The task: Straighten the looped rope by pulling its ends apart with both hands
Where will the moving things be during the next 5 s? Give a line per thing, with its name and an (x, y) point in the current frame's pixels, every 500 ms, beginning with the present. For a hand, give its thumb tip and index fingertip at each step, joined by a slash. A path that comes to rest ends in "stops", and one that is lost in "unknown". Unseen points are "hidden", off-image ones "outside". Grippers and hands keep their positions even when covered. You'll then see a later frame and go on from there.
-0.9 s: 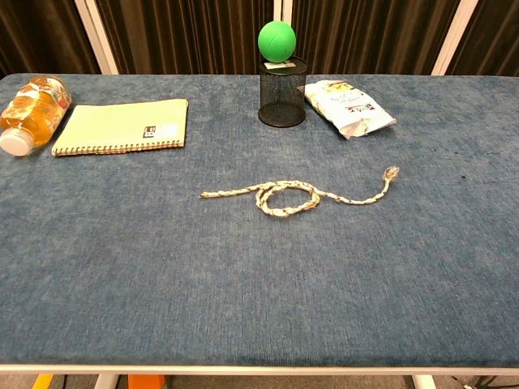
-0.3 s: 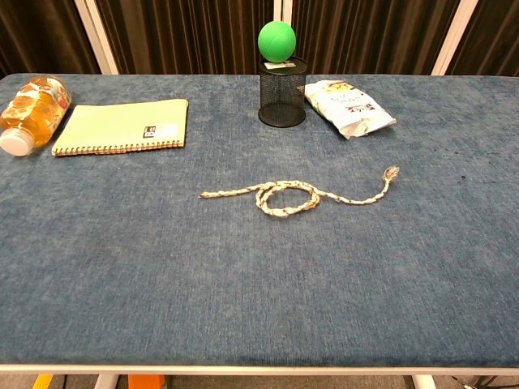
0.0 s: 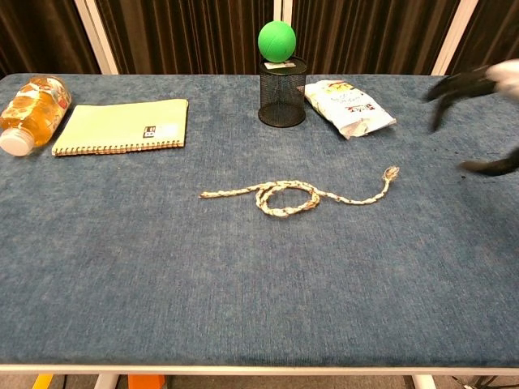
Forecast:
braided cream rope: (296, 194) (296, 194) (296, 194) (297, 193) (308, 178) (322, 167) (325, 167) (327, 167) (329, 167) (320, 169) (300, 164)
left robot hand: outside outside outside outside outside (167, 175)/(190, 143) (204, 193)/(217, 170) (220, 198)/(224, 186) (221, 194)/(220, 186) (187, 169)/(189, 160) (83, 143)/(82, 134)
right robot hand: (460, 165)/(432, 130) (393, 201)/(375, 178) (368, 205)/(362, 198) (371, 199)/(368, 192) (392, 148)/(389, 142) (430, 127)/(428, 120) (439, 125)/(437, 119) (443, 128)/(442, 121) (448, 130)/(447, 123) (477, 124)/(475, 116) outside

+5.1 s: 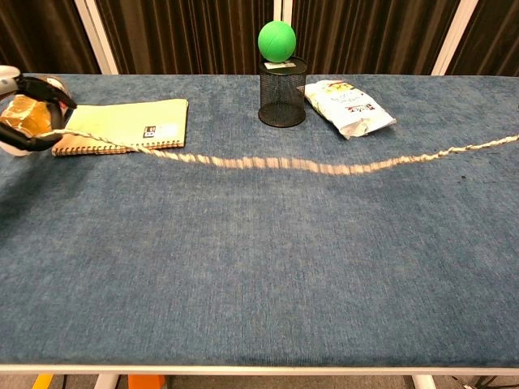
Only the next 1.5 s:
braided cream rope: (296, 163) (284, 184) (292, 190) (292, 190)
left robot hand: (59, 138)/(58, 130) (51, 161)/(48, 155) (55, 173)/(71, 153) outside
right robot hand: outside (517, 169)/(516, 160) (509, 179)/(487, 143) outside

